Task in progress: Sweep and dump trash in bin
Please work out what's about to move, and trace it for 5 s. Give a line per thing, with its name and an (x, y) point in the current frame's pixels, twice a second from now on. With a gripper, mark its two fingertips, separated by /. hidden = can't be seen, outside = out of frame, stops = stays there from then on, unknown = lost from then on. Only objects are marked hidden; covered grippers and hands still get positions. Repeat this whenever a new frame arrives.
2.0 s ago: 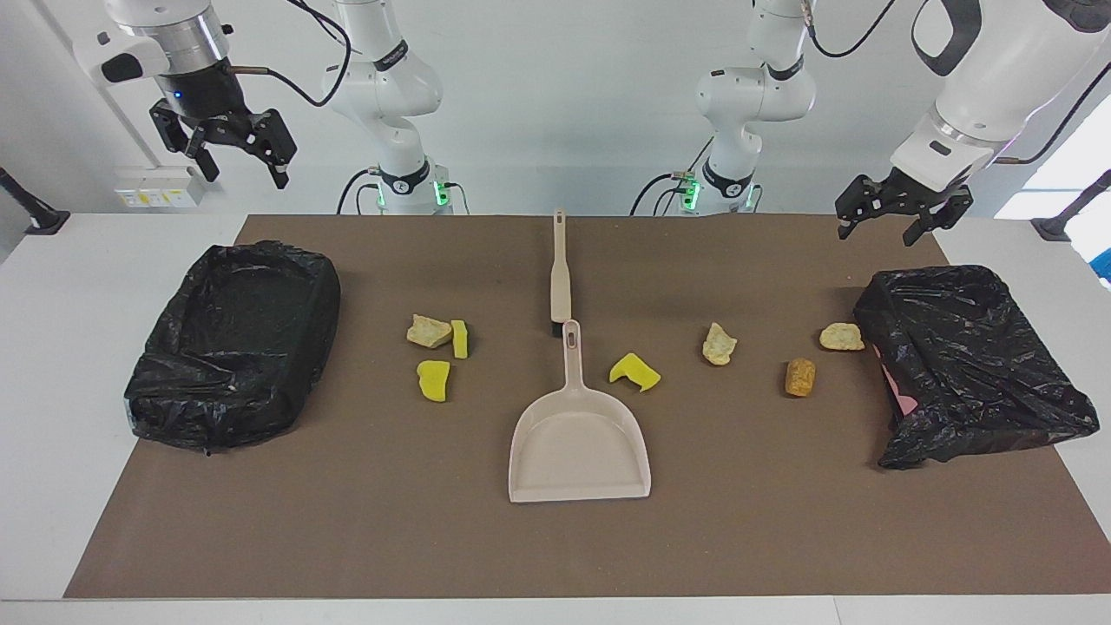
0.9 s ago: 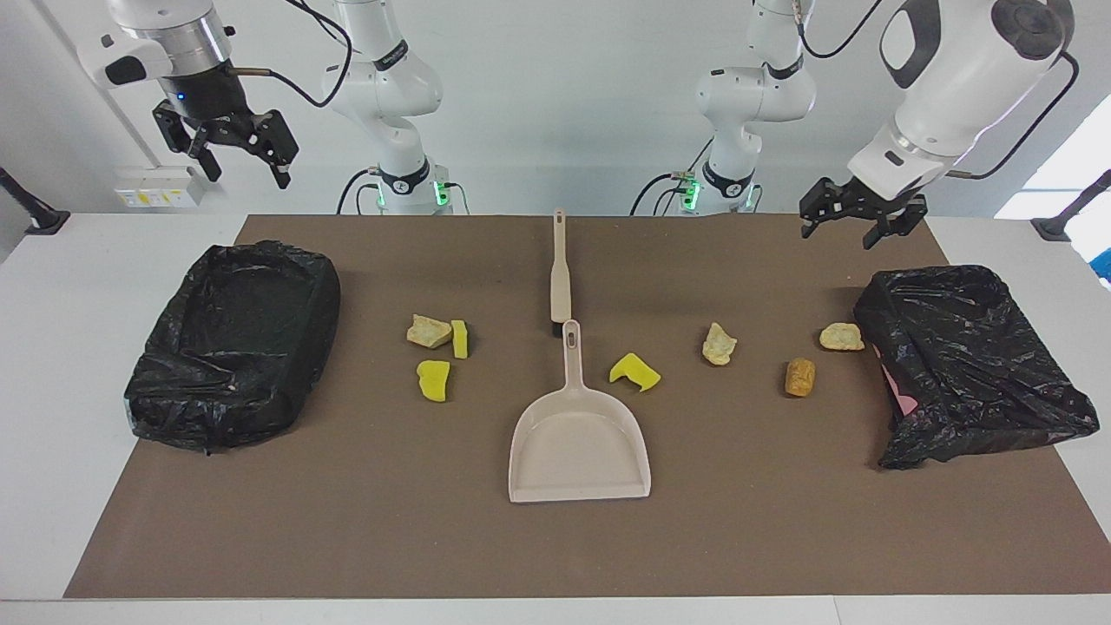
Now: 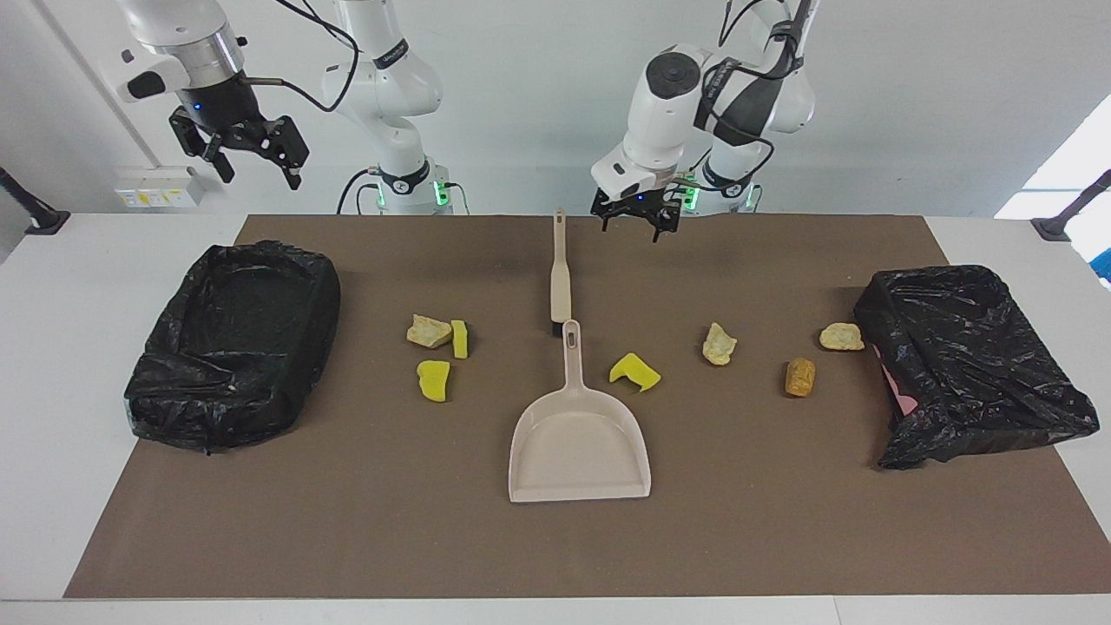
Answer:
beige hand brush: (559, 278) (559, 278) (559, 278) (569, 278) (635, 293) (743, 312) (826, 299) (832, 285) (798, 295) (786, 307) (821, 328)
beige dustpan: (578, 432) (578, 432) (578, 432) (578, 432) (578, 432) (578, 432) (578, 432) (575, 431) (554, 408) (526, 375) (555, 349)
rounded pale scrap: (842, 337) (842, 337) (842, 337) (842, 337) (842, 337) (842, 337) (842, 337) (842, 335) (806, 353) (759, 366) (759, 366)
orange-brown lump: (799, 377) (799, 377) (799, 377) (799, 377) (799, 377) (799, 377) (799, 377) (799, 377) (796, 379) (781, 394) (780, 394)
robot's left gripper: (606, 229)/(653, 239) (541, 232)/(583, 238) (537, 247)/(571, 251) (560, 250)/(572, 251) (618, 259)/(630, 257) (716, 281)/(729, 279) (809, 280)/(820, 275) (802, 251)/(812, 245) (763, 275)/(774, 271) (764, 276)/(777, 274) (803, 302)/(816, 301)
robot's right gripper: (232, 179)/(294, 186) (295, 239)/(356, 241) (380, 302)/(436, 306) (440, 317)/(493, 317) (492, 344)/(544, 346) (546, 346)/(595, 343) (547, 362)/(590, 359) (557, 362)/(574, 361) (494, 339)/(510, 330) (454, 332)/(465, 319) (490, 329)/(494, 315)

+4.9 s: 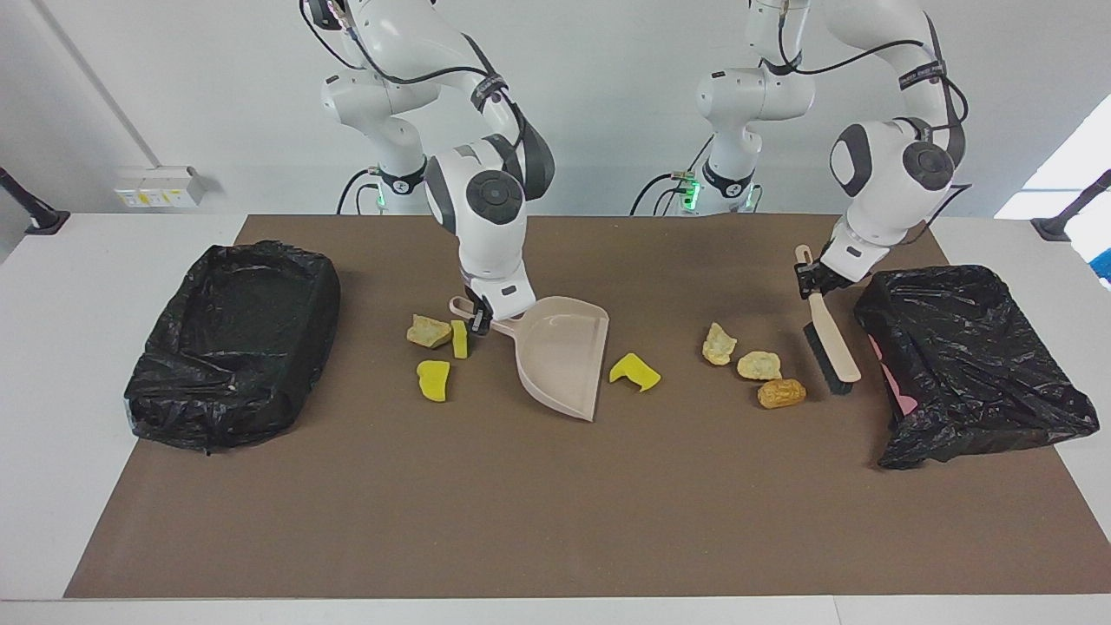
beige hand brush: (826, 325) (784, 341) (714, 339) (651, 326) (655, 328) (677, 319) (651, 283) (614, 262) stops
beige dustpan: (550, 351) (577, 341) (580, 344) (581, 345) (581, 347) (546, 355) (467, 347) (264, 305) (196, 279) (193, 276) (178, 267)
angular yellow sponge piece: (634, 370) (650, 363) (631, 358) (590, 344) (572, 338) (537, 344) (455, 330) (263, 291) (200, 269) (225, 274) (220, 270)
jagged pale scrap: (719, 344) (710, 342) (672, 337) (618, 325) (606, 328) (580, 340) (507, 332) (317, 293) (255, 273) (273, 277) (271, 281)
rounded pale scrap: (759, 366) (745, 365) (684, 359) (625, 346) (616, 355) (585, 374) (497, 368) (294, 325) (234, 304) (265, 309) (270, 309)
orange-brown lump: (781, 394) (759, 391) (687, 385) (610, 369) (580, 362) (538, 371) (446, 361) (245, 318) (184, 295) (227, 302) (241, 301)
robot's left gripper: (805, 294)/(817, 293) (773, 312)/(785, 312) (702, 311)/(714, 311) (629, 289)/(640, 291) (635, 297)/(647, 298) (664, 297)/(675, 295) (630, 255)/(642, 254) (590, 237)/(601, 236) (589, 246)/(619, 241) (641, 281)/(682, 276) (728, 292)/(777, 294)
robot's right gripper: (482, 330)/(488, 317) (515, 328)/(519, 314) (518, 333)/(522, 320) (518, 333)/(522, 320) (518, 333)/(521, 320) (488, 341)/(494, 327) (380, 311)/(391, 297) (181, 265)/(196, 252) (104, 235)/(119, 223) (104, 242)/(114, 228) (86, 232)/(94, 217)

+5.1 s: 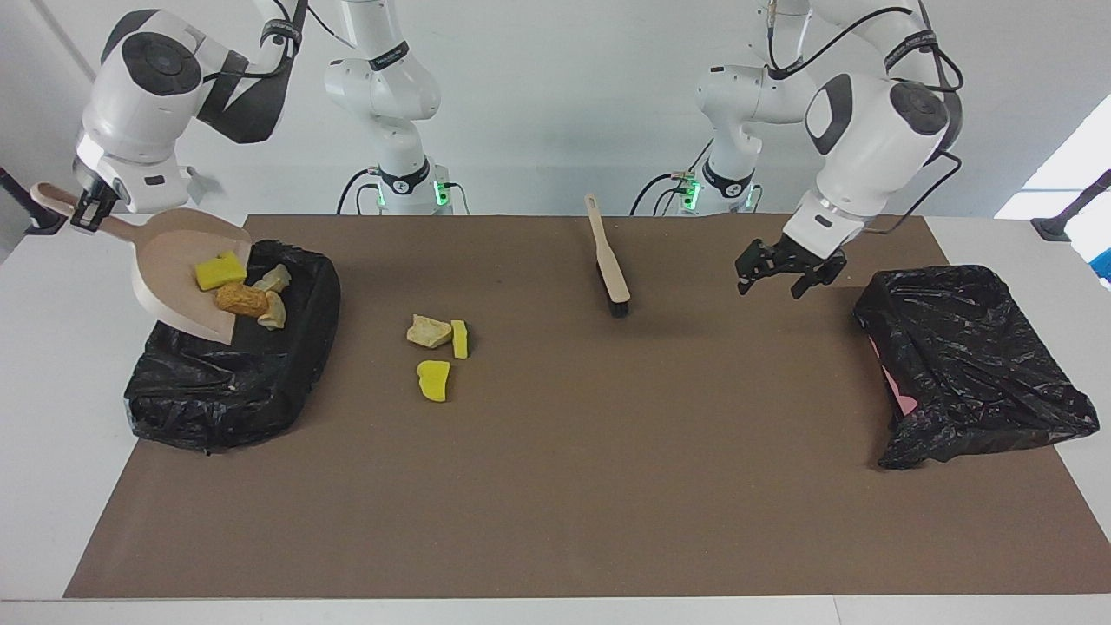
beige dustpan: (175, 266) (162, 263) (132, 254) (146, 263) (218, 291) (315, 313) (424, 339) (528, 382) (606, 430) (623, 433) (623, 431)
robot's left gripper: (743, 291)/(792, 294) (816, 252)/(872, 259) (837, 240)/(895, 244) (838, 241)/(895, 245) (838, 241)/(895, 245) (838, 241)/(895, 245) (838, 241)/(895, 245) (834, 239)/(893, 244) (841, 239)/(899, 243) (829, 251)/(886, 256) (807, 276)/(865, 283)
robot's right gripper: (83, 229)/(91, 214) (73, 234)/(78, 218) (37, 217)/(43, 202) (30, 209)/(38, 195) (123, 227)/(140, 218) (252, 235)/(272, 229) (389, 258)/(409, 255) (526, 313)/(544, 313) (604, 359)/(621, 359) (613, 365)/(630, 365) (611, 361)/(633, 361)

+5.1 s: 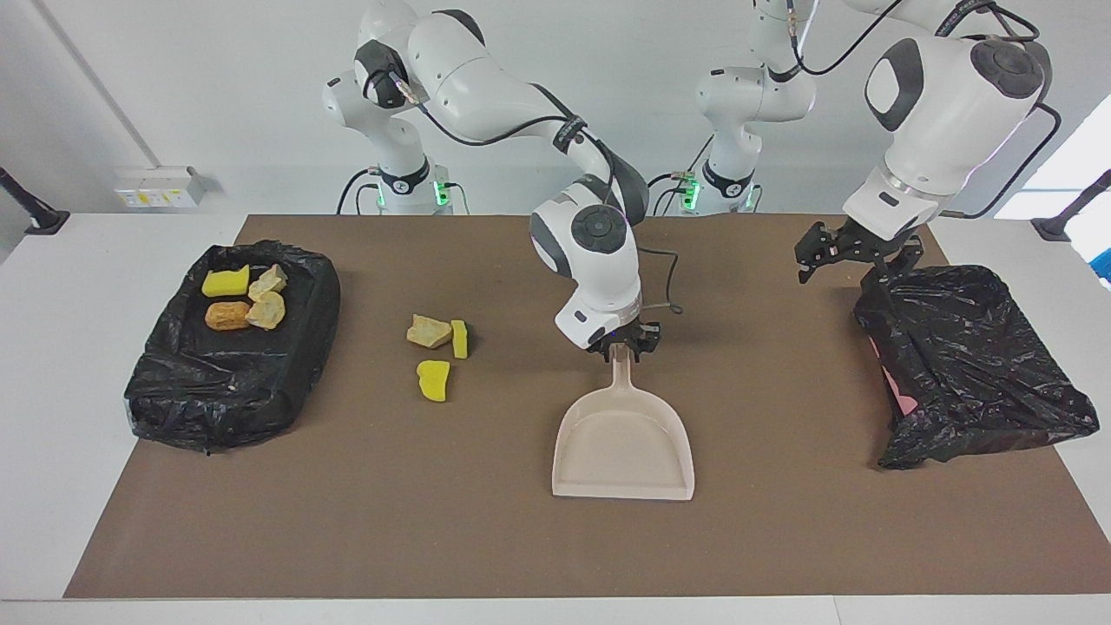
beige hand brush: (609, 260) (609, 260) (609, 260) (609, 260) (609, 260) (607, 260) (597, 262) (526, 276) (436, 304) (398, 311) (440, 309)
beige dustpan: (623, 431) (623, 431) (623, 431) (623, 431) (624, 431) (635, 434) (676, 436) (715, 414) (700, 384) (654, 353) (607, 337)
tan wedge-shaped scrap: (429, 330) (429, 330) (429, 330) (429, 330) (429, 330) (429, 330) (429, 330) (429, 330) (429, 330) (429, 330) (471, 324)
small yellow sponge piece: (458, 339) (458, 339) (458, 339) (458, 339) (458, 339) (458, 339) (458, 339) (458, 339) (458, 339) (458, 339) (496, 332)
robot's left gripper: (806, 280)/(863, 288) (758, 319)/(814, 327) (668, 356)/(721, 361) (615, 360)/(665, 365) (604, 357)/(645, 359) (623, 362)/(639, 362) (669, 355)/(687, 357) (748, 327)/(767, 333) (776, 323)/(789, 336) (729, 318)/(735, 332) (672, 311)/(676, 323)
robot's right gripper: (609, 359)/(636, 359) (574, 281)/(624, 280) (580, 223)/(622, 214) (576, 231)/(615, 222) (578, 232)/(604, 225) (587, 232)/(598, 229) (578, 230)/(588, 227) (514, 237)/(526, 235) (405, 268)/(418, 267) (377, 271)/(389, 271) (428, 270)/(440, 268)

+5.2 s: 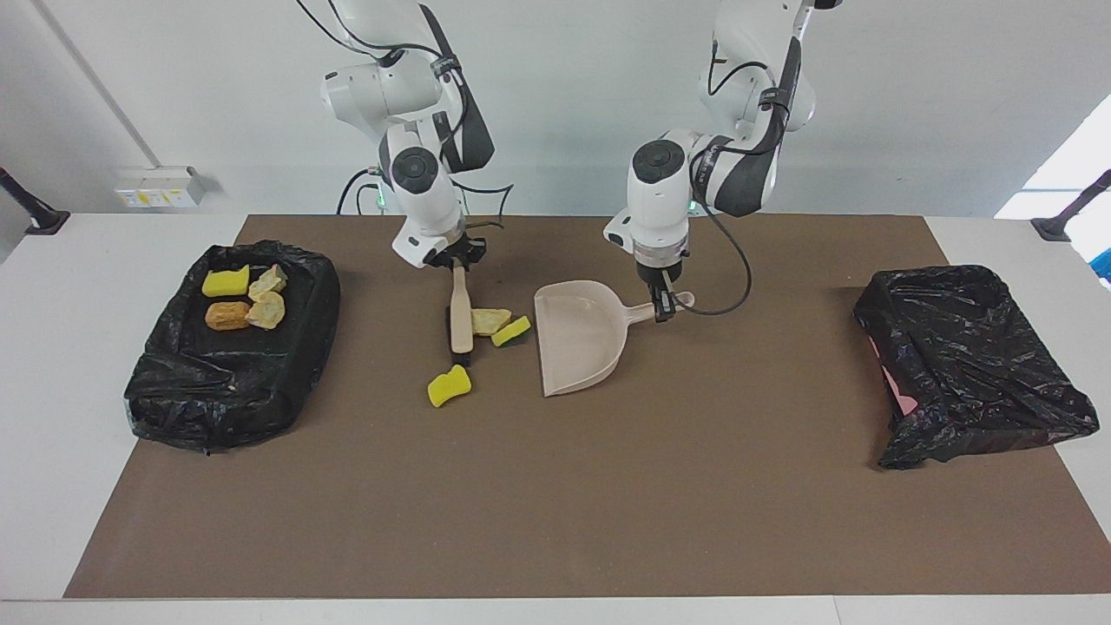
beige hand brush: (460, 307) (510, 302) (472, 321) (421, 355) (464, 355) (520, 327) (500, 295) (501, 273) (531, 255) (548, 252) (552, 259)
beige dustpan: (592, 333) (577, 326) (576, 332) (579, 339) (578, 339) (579, 339) (594, 344) (631, 354) (668, 351) (736, 344) (823, 338)
tan wedge-shaped scrap: (488, 321) (539, 314) (565, 318) (568, 323) (571, 322) (577, 323) (591, 330) (626, 341) (664, 339) (731, 330) (815, 323)
small yellow sponge piece: (510, 330) (561, 330) (588, 337) (594, 341) (593, 341) (595, 344) (609, 352) (645, 366) (682, 367) (752, 360) (842, 352)
curved yellow sponge piece: (450, 385) (450, 385) (450, 385) (450, 385) (491, 364) (544, 339) (546, 347) (589, 353) (632, 349) (699, 343) (787, 339)
robot's left gripper: (658, 308)/(661, 321) (636, 301)/(638, 313) (640, 309)/(643, 321) (646, 307)/(651, 319) (643, 306)/(648, 317) (641, 309)/(646, 321) (660, 322)/(665, 335) (697, 338)/(703, 352) (737, 344)/(744, 358) (793, 323)/(801, 339) (896, 314)/(907, 329)
robot's right gripper: (454, 270)/(465, 269) (517, 264)/(528, 262) (460, 267)/(473, 265) (373, 330)/(387, 327) (443, 317)/(455, 313) (522, 284)/(533, 280) (485, 247)/(497, 246) (497, 228)/(510, 227) (536, 211)/(548, 211) (547, 225)/(558, 225) (539, 228)/(560, 227)

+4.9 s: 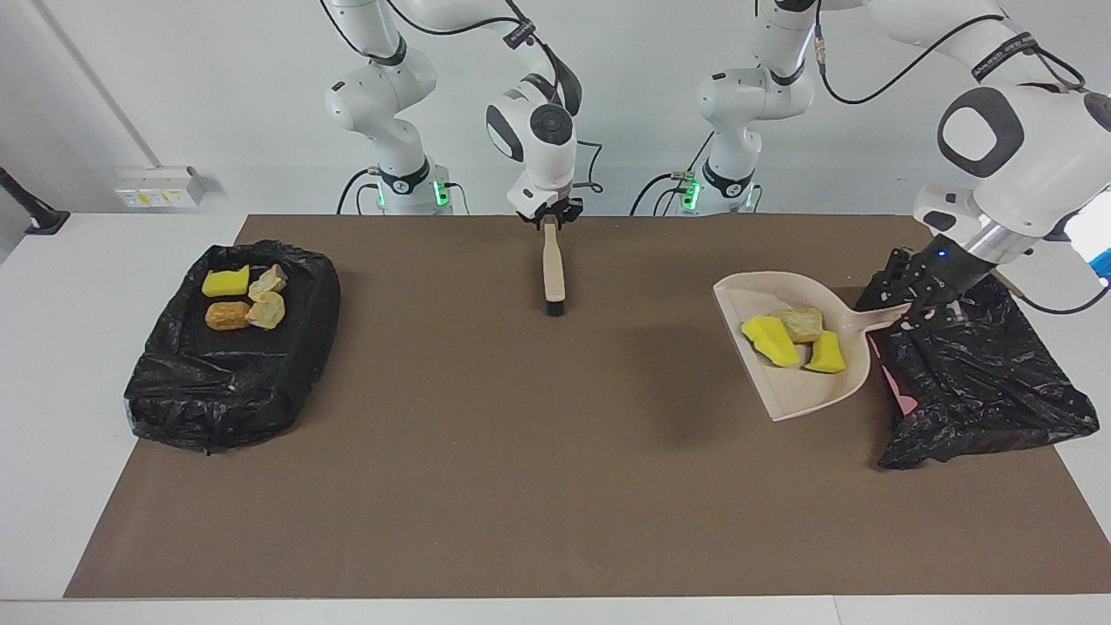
beige dustpan: (805, 340) (914, 326) (991, 304) (1030, 305) (1076, 290) (1051, 301) (988, 337) (916, 361) (825, 368) (720, 363) (649, 361)
tan wedge-shaped scrap: (799, 325) (905, 311) (979, 288) (990, 303) (976, 309) (972, 309) hidden (972, 309) stops
small yellow sponge piece: (825, 354) (935, 337) (1012, 311) (1028, 320) (1005, 349) (1003, 349) hidden hidden (1003, 349) stops
curved yellow sponge piece: (769, 340) (880, 328) (951, 309) (963, 332) (958, 349) (958, 349) hidden hidden (958, 349) stops
robot's left gripper: (878, 315)/(889, 331) (991, 291)/(1004, 305) (1085, 259)/(1099, 272) outside outside outside (1061, 260)/(1083, 270) (942, 278)/(964, 284) (815, 282)/(835, 285) (701, 269)/(719, 271) (616, 296)/(634, 297)
robot's right gripper: (541, 228)/(558, 228) (534, 238)/(576, 236) (473, 279)/(521, 281) (346, 295)/(397, 304) (242, 232)/(300, 239) (222, 176)/(281, 183) (226, 177)/(285, 182) (225, 179)/(285, 184) (224, 180)/(284, 185) (218, 184)/(279, 190) (225, 176)/(284, 182)

